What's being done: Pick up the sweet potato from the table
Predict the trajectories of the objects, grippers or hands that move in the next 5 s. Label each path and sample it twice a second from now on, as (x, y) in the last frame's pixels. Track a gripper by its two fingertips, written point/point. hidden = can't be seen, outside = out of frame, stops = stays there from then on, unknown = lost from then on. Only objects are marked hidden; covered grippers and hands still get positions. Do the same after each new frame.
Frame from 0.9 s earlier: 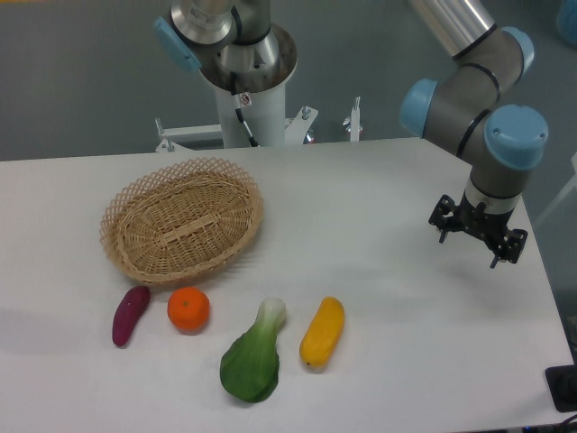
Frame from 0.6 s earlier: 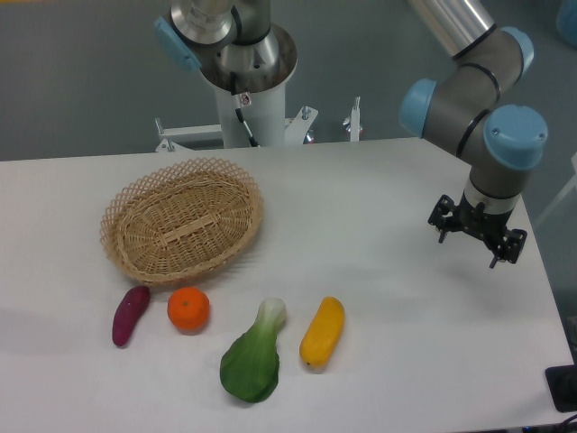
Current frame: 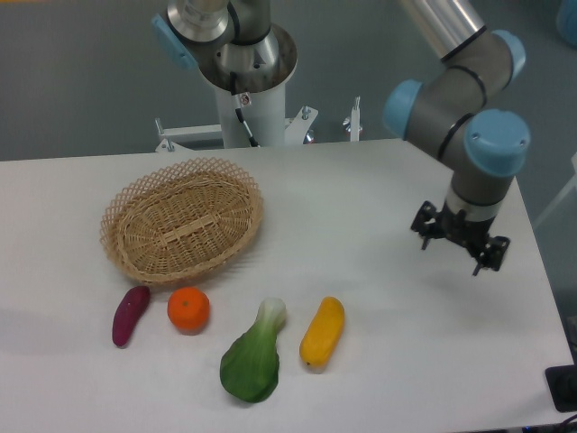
purple sweet potato: (130, 315) (130, 315) (130, 315) (130, 315) (130, 315) (130, 315) (129, 315) (144, 318) (222, 319) (300, 319) (403, 283)
gripper: (478, 269)/(431, 245) (412, 298)/(362, 278) (332, 323)/(280, 309) (221, 330)/(170, 315) (162, 333)/(114, 317) (153, 332)/(106, 317) (132, 328)/(113, 323) (119, 331)/(114, 329) (161, 337)/(156, 336) (300, 327)/(295, 327) (410, 297)/(405, 297)

